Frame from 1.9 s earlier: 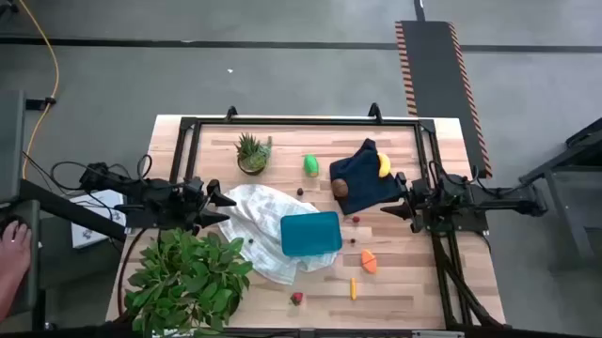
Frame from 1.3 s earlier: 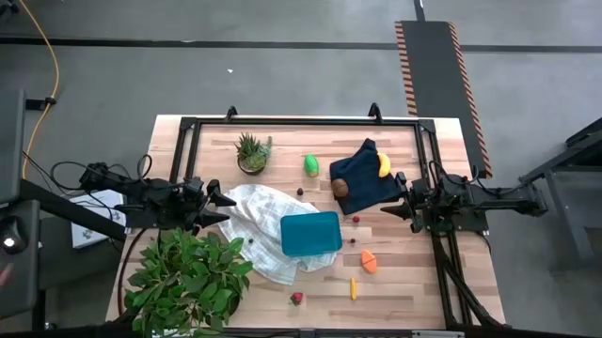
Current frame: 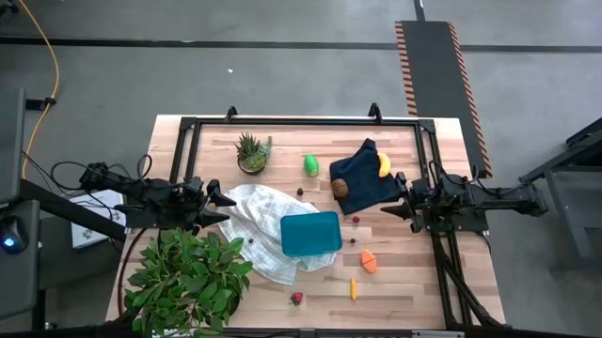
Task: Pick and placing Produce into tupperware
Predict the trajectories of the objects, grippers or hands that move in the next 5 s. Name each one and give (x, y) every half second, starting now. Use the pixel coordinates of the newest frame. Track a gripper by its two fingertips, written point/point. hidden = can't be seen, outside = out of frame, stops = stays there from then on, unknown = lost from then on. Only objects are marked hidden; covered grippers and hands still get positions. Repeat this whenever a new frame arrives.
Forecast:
robot's left gripper: (235, 206)/(228, 218) (236, 198)/(231, 210) (236, 201)/(231, 205) (236, 196)/(232, 192) (234, 183)/(230, 178) (232, 176)/(228, 170) (233, 179)/(228, 173) (215, 170)/(200, 169) (212, 156)/(202, 159) (199, 150)/(189, 158) (176, 129)/(174, 134)
robot's right gripper: (379, 209)/(377, 202) (379, 209)/(377, 202) (376, 192)/(376, 185) (380, 183)/(378, 181) (443, 132)/(437, 130) (431, 97)/(434, 95) (440, 77)/(445, 74) (435, 74)/(441, 70) (430, 68)/(435, 64) (426, 73)/(432, 69) (427, 89)/(433, 86)

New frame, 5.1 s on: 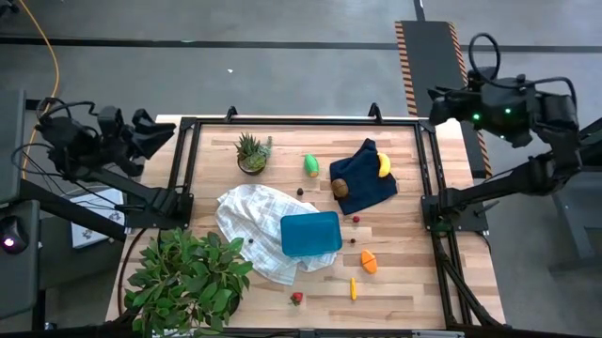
robot's left gripper: (176, 125)/(175, 131) (181, 127)/(180, 132) (189, 135)/(189, 140) (193, 138)/(193, 144) (193, 139)/(193, 144) (194, 139)/(193, 144) (197, 140)/(197, 146) stops
robot's right gripper: (429, 91)/(436, 90) (413, 105)/(420, 105) (394, 105)/(401, 103) (410, 132)/(417, 130) (406, 162)/(412, 161) (393, 159)/(403, 158) (384, 158)/(395, 157) (381, 162)/(391, 160) stops

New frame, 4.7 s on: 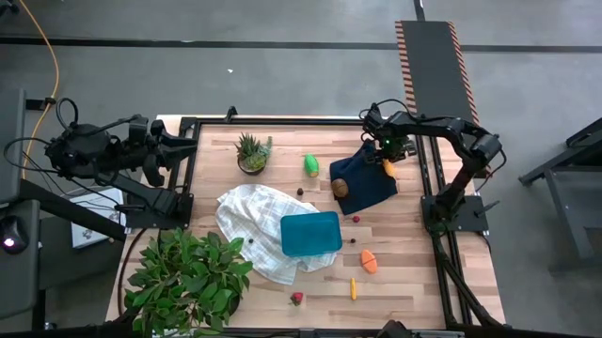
yellow toy banana: (387, 164) (387, 164) (384, 158) (374, 141) (364, 124) (352, 105) (336, 98) (316, 115) (308, 153) (310, 182) (308, 198)
robot's right gripper: (380, 165)/(390, 163) (382, 164)/(390, 162) (383, 164)/(390, 162) (379, 153)/(386, 152) (362, 129)/(369, 128) (343, 98)/(349, 96) (328, 91)/(332, 89) (308, 116)/(310, 111) (300, 155)/(299, 149) (304, 189)/(302, 181) (300, 205)/(300, 197)

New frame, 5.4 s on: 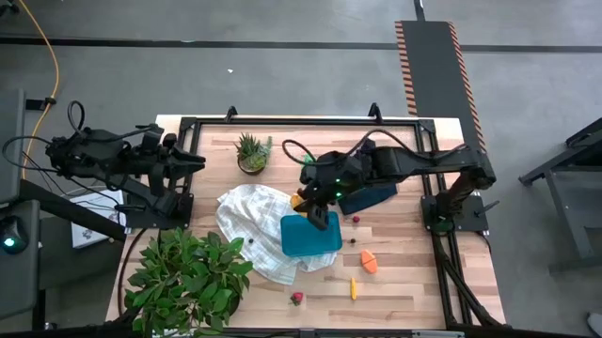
yellow toy banana: (303, 207) (307, 216) (310, 228) (309, 233) (307, 233) (302, 227) stops
robot's left gripper: (206, 162)/(205, 167) (206, 167)/(205, 172) (206, 168)/(205, 173) (206, 170)/(205, 175) (206, 172)/(205, 177) (206, 173)/(205, 178) (206, 173)/(205, 178) (205, 174)/(204, 180) stops
robot's right gripper: (296, 210)/(298, 203) (297, 219)/(300, 212) (302, 229)/(305, 221) (302, 236)/(305, 228) (302, 236)/(305, 229) (301, 238)/(306, 228) (294, 220)/(301, 211) (316, 190)/(324, 182) (327, 175)/(336, 167) (333, 172)/(346, 164) (332, 186)/(344, 178)

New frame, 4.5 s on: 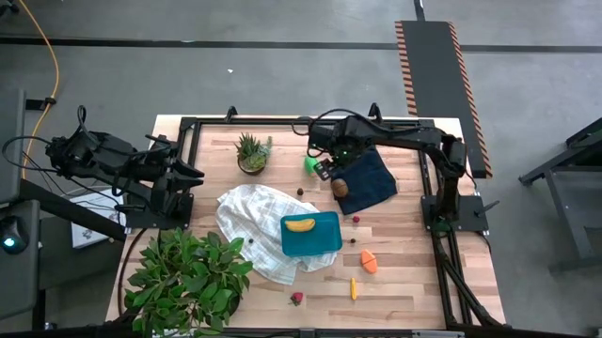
brown kiwi: (340, 188) (339, 188) (338, 188) (338, 189) (337, 187) (337, 185) (335, 181) (324, 167) hidden (308, 179) (306, 199)
robot's right gripper: (333, 172)/(346, 164) (332, 186)/(344, 178) (334, 192)/(346, 185) (330, 191)/(343, 185) (331, 189)/(344, 183) (332, 189)/(343, 184) (328, 185)/(339, 179) (315, 171)/(326, 165) (308, 170)/(317, 162) (307, 189)/(314, 178) (308, 210)/(311, 197)

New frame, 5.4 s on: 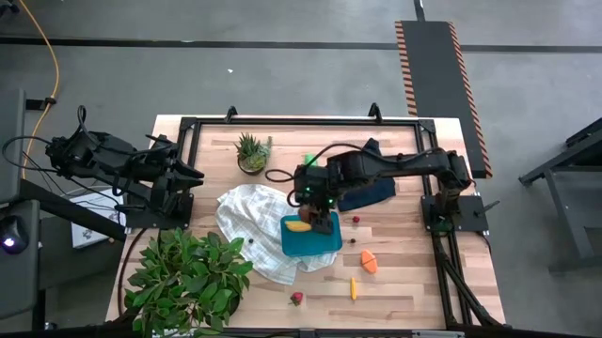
brown kiwi: (307, 214) (309, 229) (313, 243) (311, 244) (309, 242) hidden hidden hidden hidden hidden hidden
robot's right gripper: (311, 224)/(311, 209) (316, 239)/(313, 224) (320, 253)/(315, 237) (313, 251)/(309, 235) (309, 246)/(307, 231) (309, 245)/(308, 230) (309, 244)/(310, 229) (311, 243)/(312, 228) stops

